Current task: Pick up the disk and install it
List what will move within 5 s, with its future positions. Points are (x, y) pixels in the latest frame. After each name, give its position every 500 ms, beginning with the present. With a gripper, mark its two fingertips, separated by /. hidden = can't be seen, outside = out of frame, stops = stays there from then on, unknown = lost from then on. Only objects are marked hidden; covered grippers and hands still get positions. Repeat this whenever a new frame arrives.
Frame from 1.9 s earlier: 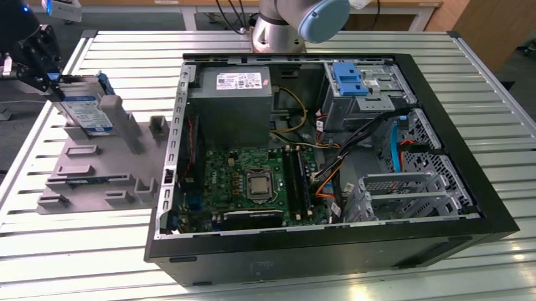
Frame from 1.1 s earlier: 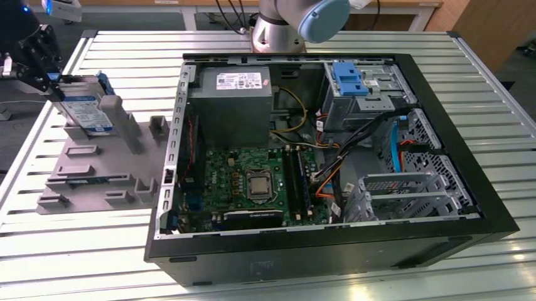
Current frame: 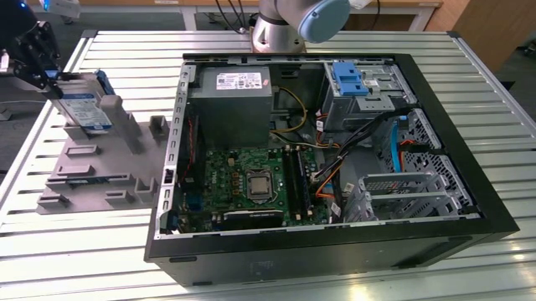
gripper: (63, 88)/(58, 99) (62, 86)/(57, 97) (62, 86)/(56, 96) (61, 85)/(56, 96) (61, 85)/(56, 95) (60, 84)/(55, 94) (60, 83)/(55, 94) (59, 83)/(54, 93) stops

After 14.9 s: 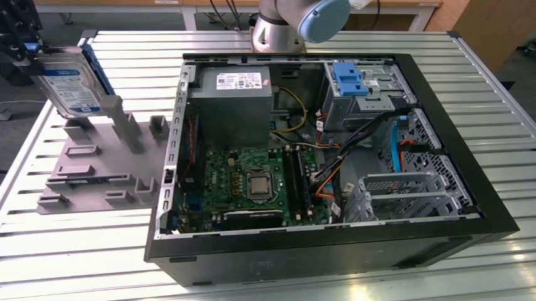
hard disk in blue caddy: (75, 82) (75, 81) (74, 81) (74, 80) (74, 80) (73, 78) (72, 77) (71, 75) (69, 72) (67, 68) (64, 65)
gripper: (46, 64)/(40, 75) (46, 63)/(40, 74) (45, 63)/(39, 73) (45, 62)/(39, 73) (44, 61)/(38, 72) (44, 61)/(38, 71) (43, 59)/(36, 70) (41, 56)/(34, 67) (39, 54)/(33, 65) (37, 51)/(30, 62) (34, 47)/(27, 57)

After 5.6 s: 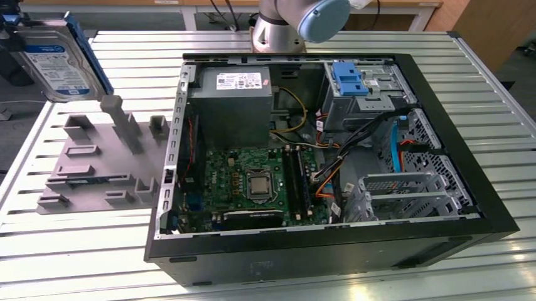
hard disk in blue caddy: (62, 61) (57, 54) (53, 48) (50, 43) (49, 41) (48, 40) (48, 38) (45, 34) (43, 30) (41, 27) (38, 23)
gripper: (29, 40)/(22, 51) (24, 33)/(17, 44) (19, 25)/(11, 36) (15, 20)/(7, 31) (14, 18)/(6, 29) (14, 18)/(6, 29) (12, 16)/(4, 27) (9, 11)/(0, 22) (6, 6)/outside (2, 2)/outside outside

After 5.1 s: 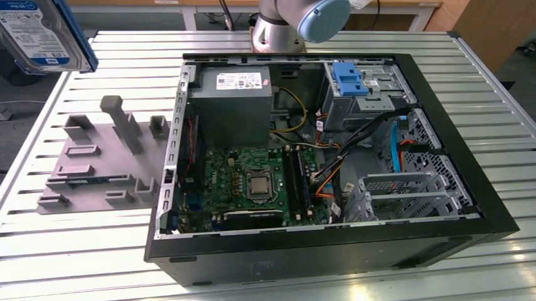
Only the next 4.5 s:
hard disk in blue caddy: (38, 22) (36, 19) (34, 17) (33, 15) (31, 12) (30, 10) (29, 9) (28, 7) stops

